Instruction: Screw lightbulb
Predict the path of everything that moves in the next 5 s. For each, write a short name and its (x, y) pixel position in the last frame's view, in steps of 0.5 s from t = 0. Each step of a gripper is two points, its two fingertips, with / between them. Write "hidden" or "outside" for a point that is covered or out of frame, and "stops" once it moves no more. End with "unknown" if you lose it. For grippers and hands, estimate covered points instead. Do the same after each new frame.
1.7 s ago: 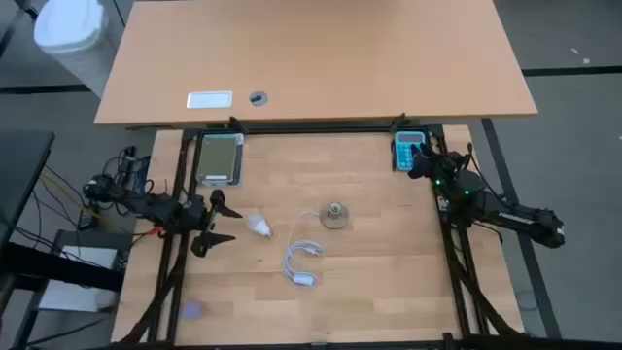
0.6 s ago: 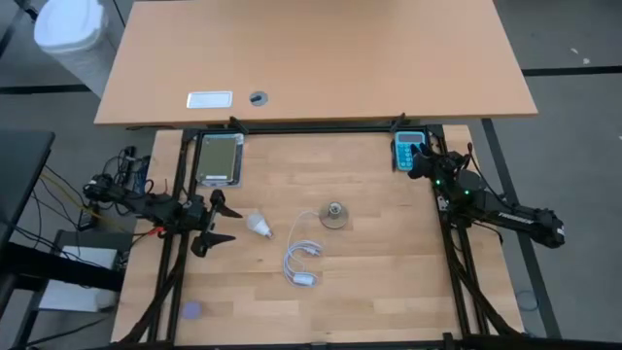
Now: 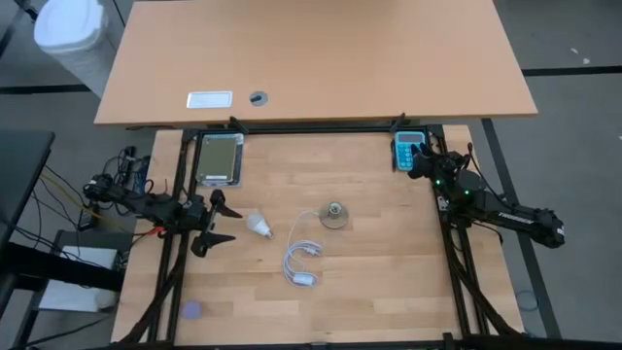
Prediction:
robot's left gripper: (242, 218)/(235, 239) (242, 218)/(235, 239) (242, 218)/(235, 239) (242, 218)/(235, 239) (242, 218)/(235, 239) (242, 218)/(235, 239) (242, 218)/(235, 239) (242, 216)/(236, 237) (241, 214)/(235, 235) (238, 204)/(233, 225) (249, 200)/(249, 221)
robot's right gripper: (412, 145)/(420, 144) (412, 145)/(420, 144) (412, 146)/(420, 144) (412, 146)/(420, 144) (412, 145)/(420, 144) (412, 145)/(420, 144) (417, 141)/(424, 140) (398, 163)/(401, 154) (390, 185)/(389, 174) (382, 189)/(381, 179) (348, 200)/(351, 185)

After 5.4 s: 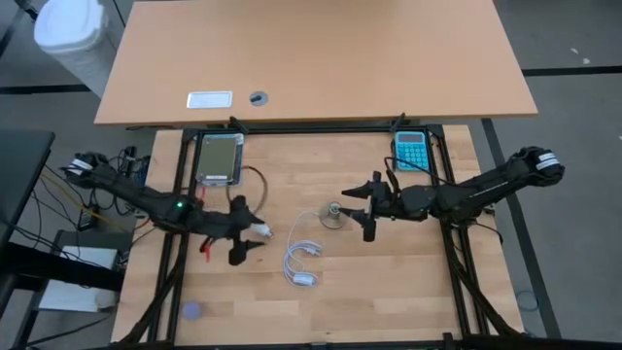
white light bulb: (259, 225) (259, 225) (259, 225) (259, 225) (259, 225) (262, 224) (266, 221) (270, 217) (271, 214) (268, 210) (270, 206)
robot's left gripper: (264, 223)/(265, 244) (249, 245)/(256, 258) (251, 237)/(262, 247) (257, 235)/(269, 243) (256, 239)/(268, 247) (252, 228)/(264, 236) (253, 215)/(264, 225) (262, 229)/(272, 239) (264, 228)/(276, 235) (263, 221)/(276, 227) (265, 213)/(278, 219)

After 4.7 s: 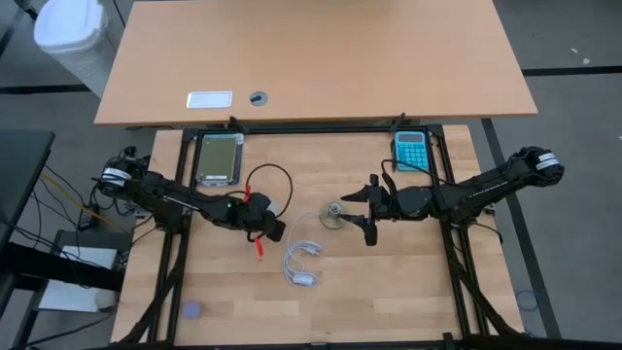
white light bulb: (269, 210) (270, 204) (271, 201) (271, 198) (272, 195) (295, 187) (320, 193) (334, 200) (337, 204) stops
robot's left gripper: (265, 218)/(278, 224) (263, 210)/(275, 217) (260, 205)/(273, 213) (258, 201)/(270, 210) (262, 200)/(269, 208) (287, 186)/(293, 193) (320, 191)/(324, 200) (333, 200)/(336, 209) (340, 200)/(343, 210) (336, 199)/(340, 208) (335, 201)/(339, 211)
robot's right gripper: (340, 215)/(342, 199) (340, 215)/(341, 198) (339, 214)/(341, 198) (340, 214)/(341, 198) (340, 213)/(342, 197) (342, 204)/(347, 189) (348, 203)/(355, 190) (348, 199)/(356, 186) (349, 199)/(356, 187) (344, 203)/(351, 191) (349, 211)/(355, 199)

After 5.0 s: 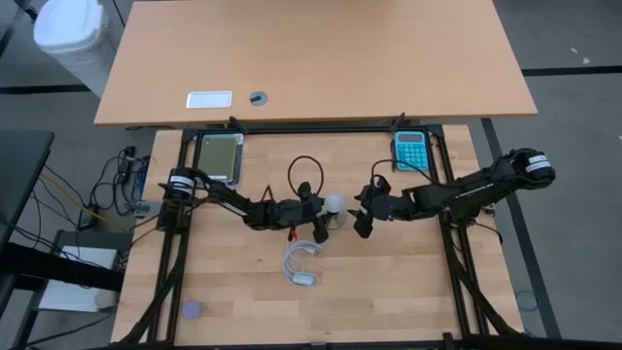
robot's left gripper: (335, 201)/(339, 211) (335, 203)/(339, 213) (332, 203)/(337, 216) (332, 204)/(336, 217) (328, 204)/(332, 217) (317, 206)/(320, 220) (312, 209)/(316, 222) (322, 205)/(325, 218) (326, 209)/(329, 221) (329, 212)/(332, 224) (331, 212)/(334, 225)
robot's right gripper: (349, 211)/(355, 199) (348, 215)/(354, 203) (347, 213)/(353, 201) (348, 215)/(353, 203) (348, 216)/(353, 203) (349, 221)/(353, 208) (353, 218)/(357, 206) (352, 220)/(355, 207) (350, 222)/(351, 208) (349, 214)/(350, 201) (343, 219)/(342, 206)

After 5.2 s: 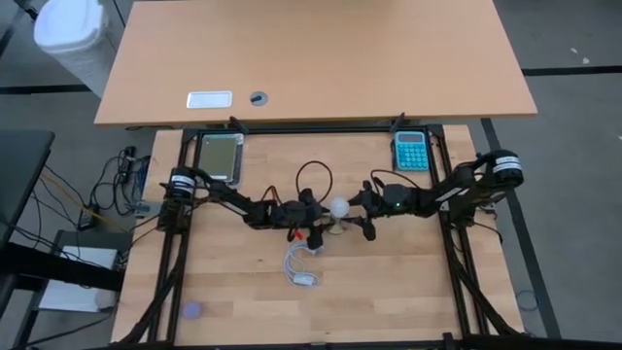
robot's right gripper: (342, 219)/(342, 205) (342, 219)/(342, 206) (343, 219)/(343, 206) (343, 221)/(343, 208) (346, 221)/(346, 208) (348, 221)/(348, 208) (346, 221)/(347, 208) (349, 214)/(350, 200) (345, 202)/(345, 189) (347, 199)/(347, 181) (340, 207)/(337, 184)

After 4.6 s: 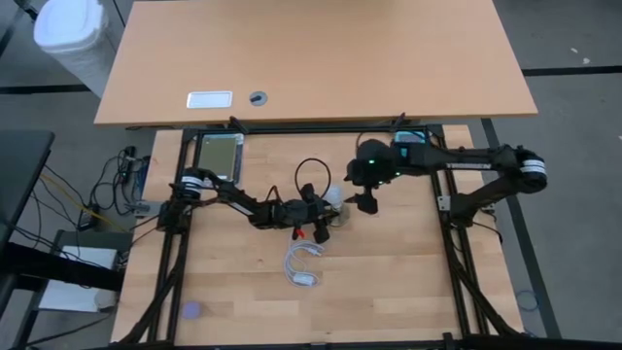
robot's right gripper: (346, 202)/(346, 181) (340, 209)/(336, 186) (337, 214)/(332, 193) (336, 216)/(332, 196) (337, 216)/(333, 201) (339, 216)/(336, 200) (344, 216)/(341, 200) (344, 218)/(342, 201) (343, 220)/(343, 202) (342, 214)/(343, 196) (340, 214)/(340, 193)

